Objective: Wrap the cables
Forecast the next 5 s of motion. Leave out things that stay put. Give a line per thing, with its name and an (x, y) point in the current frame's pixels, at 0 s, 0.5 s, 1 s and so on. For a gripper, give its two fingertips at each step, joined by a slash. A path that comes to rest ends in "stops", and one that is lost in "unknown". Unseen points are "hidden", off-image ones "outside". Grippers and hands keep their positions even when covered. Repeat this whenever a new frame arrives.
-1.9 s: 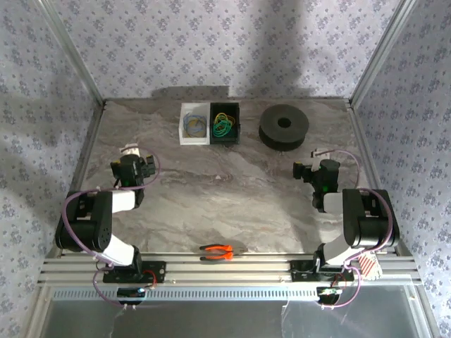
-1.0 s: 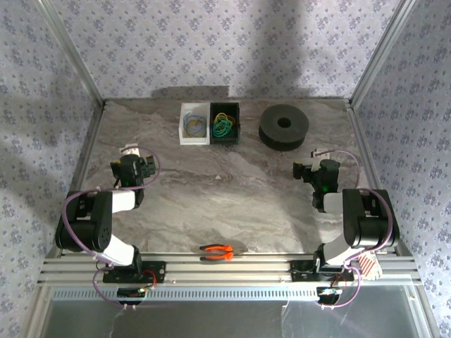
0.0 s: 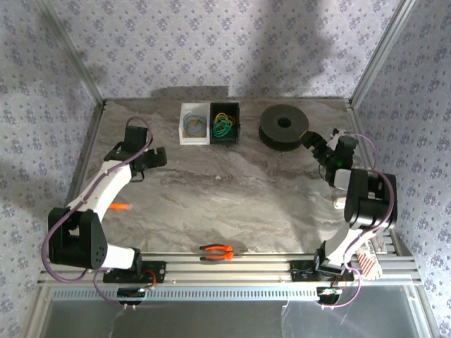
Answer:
dark grey spool: (283, 127) (283, 127) (283, 127) (281, 132) (279, 137) (237, 165) (217, 178) stops
robot's left gripper: (134, 160)/(160, 156) (138, 163)/(164, 160) (139, 163)/(164, 160) (138, 162)/(163, 158) (139, 162)/(164, 158) (141, 161)/(167, 158) (141, 161)/(167, 159) (141, 163)/(166, 160) (144, 166)/(170, 164) (149, 170)/(174, 169) (150, 170)/(175, 169)
robot's right gripper: (303, 134)/(312, 145) (296, 128)/(302, 137) (295, 128)/(298, 133) (293, 125)/(294, 125) (287, 135)/(288, 135) (248, 161)/(249, 161) (229, 172)/(229, 173) (233, 175)/(236, 176) (233, 176)/(250, 182) (220, 122)/(241, 121) (221, 122)/(231, 122)

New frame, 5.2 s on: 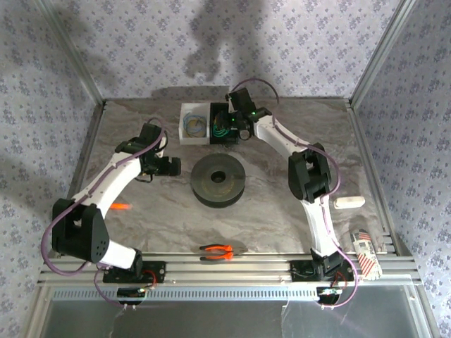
green cable: (223, 127) (223, 127) (223, 125) (226, 115) (233, 113) (231, 117) (227, 118) stops
robot's left gripper: (150, 170)/(175, 170) (150, 171)/(175, 170) (150, 170)/(175, 170) (151, 168)/(176, 167) (169, 157)/(190, 156) (186, 143)/(204, 144) (202, 136)/(213, 137) (215, 133)/(221, 134) (218, 129)/(222, 129) (221, 126)/(221, 126) (215, 127)/(215, 127)
robot's right gripper: (220, 121)/(229, 121) (220, 121)/(224, 122) (221, 119)/(221, 119) (220, 109)/(220, 109) (241, 98)/(241, 98) (240, 106)/(240, 106) (237, 107)/(237, 107) (237, 108)/(237, 108) (237, 106)/(237, 107) (237, 106)/(237, 106) (254, 107)/(254, 107)

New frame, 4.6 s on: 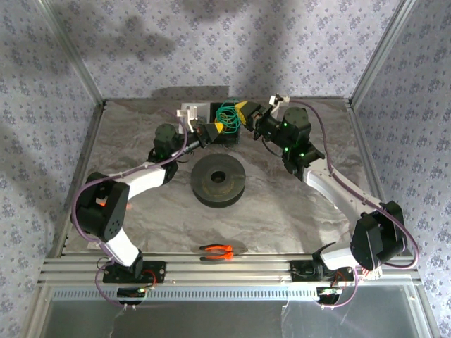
green cable: (228, 118) (228, 122) (227, 125) (227, 128) (228, 136) (229, 143) (224, 154) (220, 153) (221, 131) (223, 120) (229, 116)
robot's left gripper: (221, 125)/(221, 125) (205, 124)/(205, 124) (148, 126)/(148, 126) (99, 125)/(99, 125) (81, 124)/(81, 124) (80, 125)/(80, 124) (111, 123)/(111, 123) (109, 125)/(109, 125) (118, 118)/(118, 118) (125, 115)/(126, 115) (134, 111)/(134, 111)
robot's right gripper: (237, 106)/(237, 106) (267, 107)/(267, 107) (321, 123)/(321, 123) (361, 127)/(361, 127) (392, 142)/(392, 143) (391, 139)/(392, 140) (316, 110)/(316, 110) (308, 98)/(317, 104) (289, 93)/(310, 103) (176, 102)/(189, 86) (167, 118)/(175, 105)

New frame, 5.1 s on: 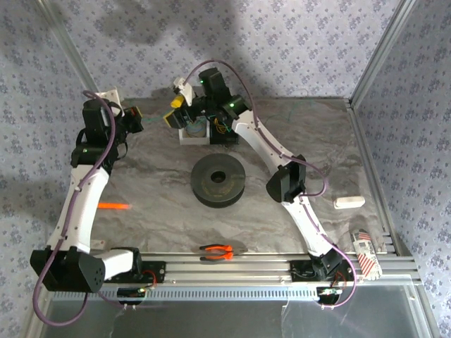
dark grey spool: (218, 180) (218, 180) (218, 180) (218, 180) (218, 180) (218, 180) (218, 180) (218, 180) (218, 180) (219, 180) (200, 169)
green cable: (230, 115) (231, 114) (231, 115) (224, 117) (226, 119) (228, 121) (232, 121) (235, 124) (239, 127) stops
robot's left gripper: (135, 111)/(135, 110) (137, 108)/(137, 108) (138, 109)/(138, 109) (130, 109)/(130, 109) (126, 110)/(139, 107) (116, 136)/(142, 134) (147, 169)/(168, 165) (172, 176)/(190, 172) (190, 179)/(203, 174) (198, 175)/(203, 173) (195, 157)/(195, 157)
robot's right gripper: (165, 119)/(172, 106) (169, 119)/(172, 114) (174, 119)/(175, 119) (177, 123)/(178, 123) (189, 122)/(189, 121) (197, 127)/(198, 126) (201, 121)/(202, 120) (213, 123)/(213, 122) (214, 127)/(215, 126) (216, 127)/(217, 127) (218, 128)/(218, 128)

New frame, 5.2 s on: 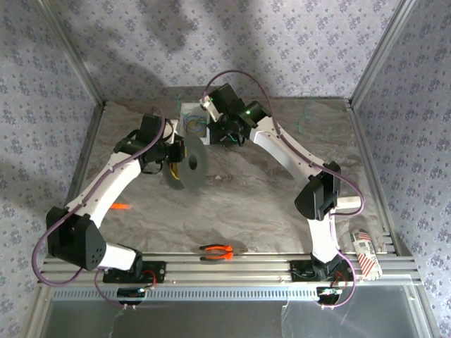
dark grey spool: (185, 163) (161, 161) (161, 162) (161, 163) (161, 164) (161, 165) (162, 163) (164, 162) stops
green cable: (242, 127) (241, 129) (241, 129) (240, 140) (238, 154) (236, 168) (243, 172) (252, 174) stops
robot's left gripper: (182, 153)/(183, 153) (166, 150)/(166, 150) (159, 154)/(170, 155) (113, 153)/(143, 149) (141, 170)/(147, 168) (145, 166)/(146, 166) (151, 159)/(153, 158) (148, 157)/(153, 156) (144, 155)/(155, 154) (147, 159)/(158, 157) (152, 160)/(159, 159)
robot's right gripper: (218, 126)/(219, 125) (217, 128)/(218, 128) (216, 128)/(217, 128) (213, 133)/(213, 133) (198, 163)/(199, 162) (195, 184)/(196, 183) (192, 192)/(192, 192) (196, 191)/(197, 191) (191, 188)/(192, 188) (190, 186)/(190, 185) (189, 186)/(189, 185)

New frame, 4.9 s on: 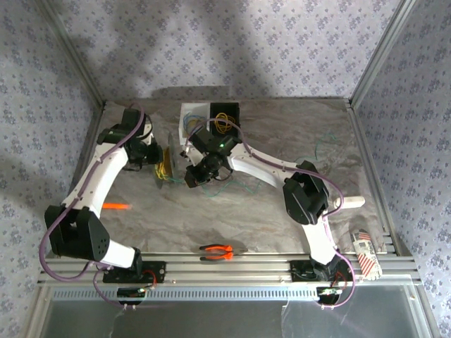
dark grey spool: (164, 161) (166, 161) (166, 153) (164, 137) (163, 121) (158, 110) (160, 102) (168, 112) (181, 142) (188, 155) (187, 153)
green cable: (253, 172) (252, 171) (252, 169) (248, 164) (243, 159) (242, 154) (245, 147) (249, 141) (255, 137) (253, 138) (245, 143)
robot's left gripper: (152, 160)/(159, 158) (154, 160)/(155, 160) (152, 159)/(153, 159) (148, 139)/(149, 139) (147, 126)/(148, 125) (137, 115)/(138, 115) (132, 106)/(133, 106) (142, 125)/(143, 125) (158, 150)/(159, 150) (175, 155)/(175, 155) (177, 147)/(178, 147)
robot's right gripper: (189, 185)/(190, 185) (189, 186)/(189, 186) (177, 192)/(195, 182) (219, 175)/(233, 156) (231, 168)/(241, 154) (235, 167)/(235, 166) (232, 160)/(233, 160) (238, 142)/(239, 142) (236, 123)/(237, 122) (217, 125)/(218, 124) (203, 128)/(204, 128)

